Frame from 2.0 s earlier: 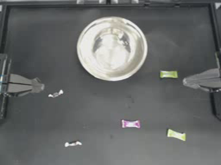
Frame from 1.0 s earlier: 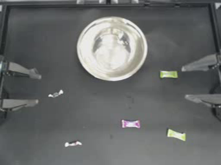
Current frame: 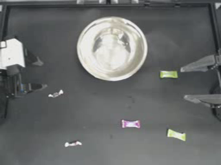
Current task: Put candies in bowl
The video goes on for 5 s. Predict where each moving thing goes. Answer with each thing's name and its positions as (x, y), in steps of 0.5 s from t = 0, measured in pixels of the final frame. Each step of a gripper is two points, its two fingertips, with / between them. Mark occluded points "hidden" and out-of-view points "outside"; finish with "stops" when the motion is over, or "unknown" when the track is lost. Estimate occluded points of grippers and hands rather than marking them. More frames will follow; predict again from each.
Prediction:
left gripper: (43, 64)/(47, 86) (49, 72)/(52, 92) (53, 77)/(56, 96) (54, 82)/(57, 97) (55, 86)/(57, 97) (56, 90)/(57, 97) (57, 89)/(58, 92) (70, 66)/(70, 69) (91, 43)/(92, 45) (106, 34)/(108, 44) (108, 30)/(113, 50)

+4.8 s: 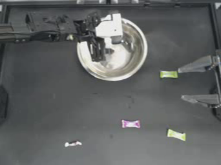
left gripper: (109, 32)/(114, 51) (107, 27)/(112, 48) (88, 44)/(91, 66) (56, 62)/(56, 84) (47, 74)/(45, 95) (48, 74)/(46, 96) stops
right gripper: (178, 71)/(182, 97) (181, 71)/(185, 97) (181, 71)/(185, 97) (180, 71)/(184, 98) (180, 66)/(182, 90) (193, 52)/(189, 72) (187, 48)/(184, 68) (178, 52)/(176, 72) (170, 57)/(169, 76) (166, 63)/(164, 80) (164, 65)/(163, 76)

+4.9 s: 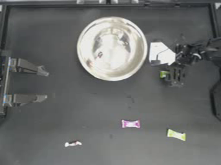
green wrapped candy: (169, 74) (167, 65) (165, 56) (141, 42) (123, 39) (112, 40) (105, 41) stops
left gripper: (49, 74)/(47, 97) (50, 75)/(48, 97) (50, 75)/(49, 97) (50, 76)/(49, 98) (50, 76)/(49, 98) (50, 76)/(49, 98) (50, 76)/(49, 98) (50, 76)/(48, 98) (49, 77)/(47, 99) (52, 83)/(50, 105) (60, 93)/(60, 115)
right gripper: (165, 66)/(163, 79) (163, 60)/(162, 68) (162, 53)/(161, 56) (138, 40)/(137, 44) (120, 38)/(118, 41) (116, 33)/(113, 43) (120, 30)/(116, 50) (140, 49)/(139, 73) (170, 62)/(171, 87) (183, 66)/(186, 93) (183, 67)/(186, 93)

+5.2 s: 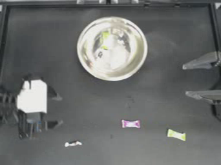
brown and white twist-wrapped candy: (73, 144) (73, 144) (73, 144) hidden hidden hidden hidden hidden (82, 103) (82, 65) (91, 46)
left gripper: (62, 99)/(63, 122) (65, 115)/(65, 139) (69, 126)/(69, 146) (72, 133)/(72, 150) (73, 137)/(73, 149) (74, 139)/(74, 147) (74, 141)/(74, 145) (75, 140)/(75, 144) (82, 107)/(82, 111) (84, 63)/(84, 67) (93, 43)/(94, 47)

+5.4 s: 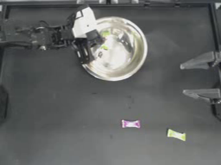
brown and white twist-wrapped candy: (102, 41) (107, 43) (113, 57) (117, 64) stops
left gripper: (104, 39)/(105, 42) (106, 38)/(109, 45) (98, 39)/(103, 55) (82, 48)/(86, 69) (56, 68)/(56, 89) (41, 77)/(39, 98) (37, 76)/(35, 96) (35, 74)/(33, 94) stops
right gripper: (181, 67)/(183, 92) (181, 67)/(183, 92) (180, 67)/(183, 92) (180, 69)/(183, 94) (180, 74)/(184, 98) (187, 79)/(191, 101) (191, 89)/(194, 110) (190, 101)/(190, 124) (184, 114)/(183, 134) (179, 121)/(178, 140) (176, 125)/(176, 141)

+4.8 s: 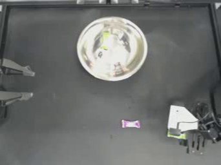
green wrapped candy: (176, 135) hidden hidden hidden (163, 116) (153, 82) (137, 50) (117, 42) (107, 54) (106, 56) (104, 57)
left gripper: (35, 74)/(33, 94) (35, 75)/(33, 95) (35, 75)/(33, 95) (35, 75)/(34, 95) (38, 76)/(36, 95) (39, 76)/(38, 95) (41, 76)/(40, 95) (41, 75)/(40, 94) (42, 75)/(42, 94) (42, 74)/(42, 93) (42, 72)/(42, 93)
right gripper: (177, 124)/(177, 142) (176, 127)/(175, 140) (174, 130)/(174, 138) (173, 132)/(172, 137) (161, 113)/(160, 118) (150, 78)/(150, 83) (135, 46)/(134, 51) (117, 36)/(114, 44) (116, 31)/(109, 52) (134, 40)/(129, 63) (151, 50)/(148, 74)

